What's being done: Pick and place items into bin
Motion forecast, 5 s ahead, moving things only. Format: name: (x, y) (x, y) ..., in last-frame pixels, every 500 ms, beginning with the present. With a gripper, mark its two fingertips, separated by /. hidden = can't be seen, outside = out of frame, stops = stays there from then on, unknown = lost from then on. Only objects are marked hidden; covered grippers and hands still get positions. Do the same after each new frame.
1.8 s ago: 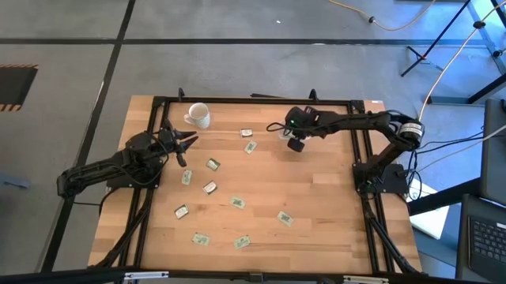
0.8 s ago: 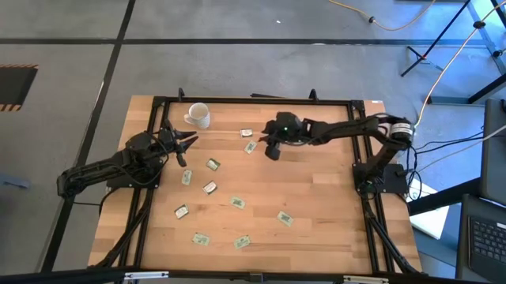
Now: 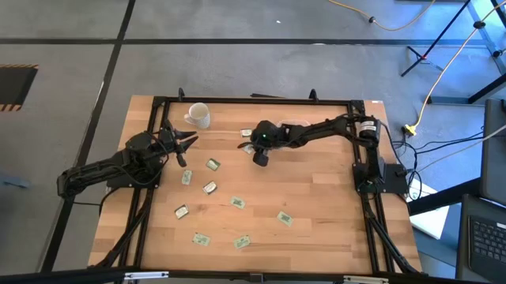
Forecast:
green paper packet: (251, 147) (250, 147) (249, 147) (260, 143) (281, 133) hidden hidden hidden hidden hidden hidden
robot's right gripper: (252, 148)/(253, 142) (252, 149)/(254, 143) (253, 149)/(254, 147) (260, 144)/(260, 142) (288, 127)/(289, 126) (297, 130)/(297, 128) (296, 130)/(297, 128) (281, 126)/(283, 120) (255, 132)/(257, 126) (246, 137)/(248, 131) (248, 136)/(249, 132)

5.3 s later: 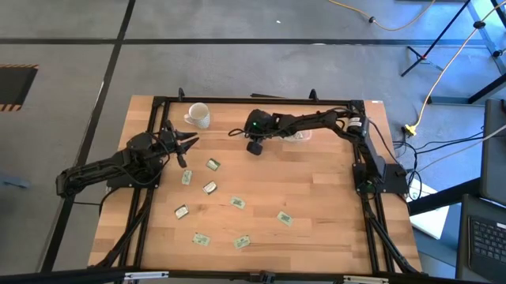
robot's right gripper: (251, 135)/(251, 135) (259, 134)/(259, 133) (283, 133)/(283, 132) (291, 131)/(291, 131) (293, 128)/(293, 127) (289, 133)/(291, 129) (288, 184)/(287, 180) (288, 211)/(287, 207) (287, 224)/(286, 220) (285, 225)/(284, 220) (290, 228)/(289, 220)

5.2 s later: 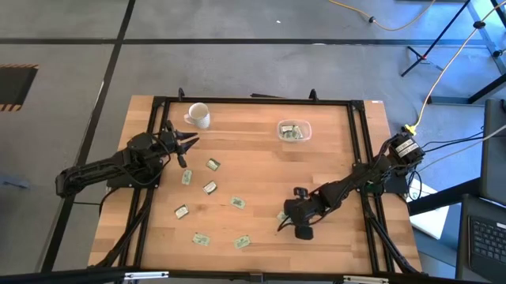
green paper packet: (285, 219) (285, 219) (285, 219) (285, 216) (287, 191) (286, 145) (286, 135) stops
robot's left gripper: (197, 134)/(199, 138) (197, 134)/(199, 138) (197, 134)/(199, 138) (197, 134)/(199, 138) (197, 134)/(199, 138) (197, 134)/(199, 138) (197, 134)/(199, 138) (198, 135)/(199, 139) (200, 140)/(201, 144) (210, 157)/(210, 163) (218, 162)/(218, 168)
robot's right gripper: (291, 222)/(291, 215) (290, 220)/(290, 215) (289, 220)/(289, 214) (289, 216)/(289, 215) (290, 191)/(290, 190) (291, 142)/(291, 142) (297, 131)/(298, 130) (297, 133)/(299, 129) (294, 128)/(297, 123) stops

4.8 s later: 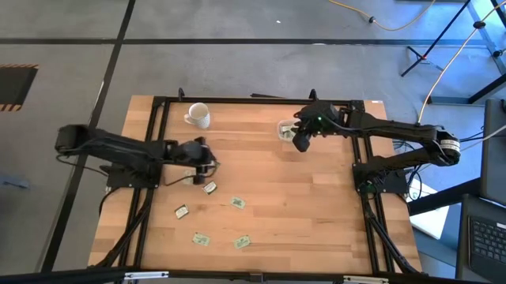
green paper packet: (213, 164) hidden hidden hidden (268, 141) (292, 129) stops
robot's left gripper: (217, 160)/(217, 166) (217, 162)/(217, 167) (217, 168)/(217, 169) (234, 162)/(234, 163) (274, 142)/(274, 143) (293, 128)/(293, 129) (291, 127)/(292, 129) (274, 142)/(273, 146) (250, 184)/(248, 187) (246, 199)/(244, 203) (246, 202)/(244, 205)
robot's right gripper: (291, 130)/(294, 125) (292, 130)/(295, 125) (292, 130)/(295, 126) (300, 127)/(303, 122) (309, 132)/(312, 127) (314, 128)/(317, 124) stops

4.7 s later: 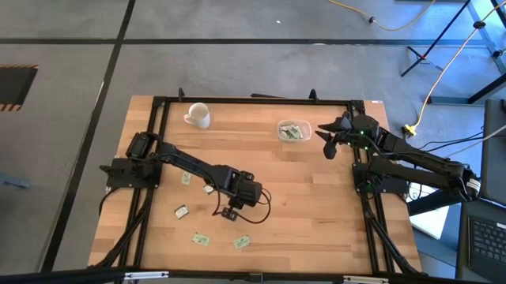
robot's left gripper: (246, 200)/(244, 204) (245, 204)/(243, 207) (245, 202)/(244, 204) (245, 202)/(245, 202) (277, 167)/(277, 167) (298, 133)/(298, 133) (295, 127)/(295, 127) (290, 124)/(291, 127) (261, 139)/(260, 143) (226, 154)/(226, 160) (195, 162)/(198, 165)

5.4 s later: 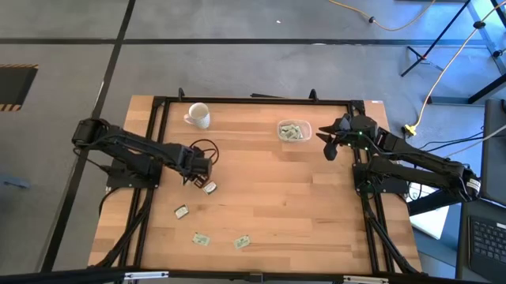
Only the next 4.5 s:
green paper packet: (187, 177) hidden hidden hidden hidden hidden hidden (187, 182) (188, 187) (189, 190)
robot's left gripper: (191, 170)/(194, 173) (186, 175)/(189, 177) (188, 176)/(188, 177) (189, 176)/(190, 176) (188, 176)/(190, 178) (188, 178)/(188, 178) (186, 178)/(189, 180) (188, 180)/(188, 180) (184, 187)/(189, 189) (186, 188)/(189, 189)

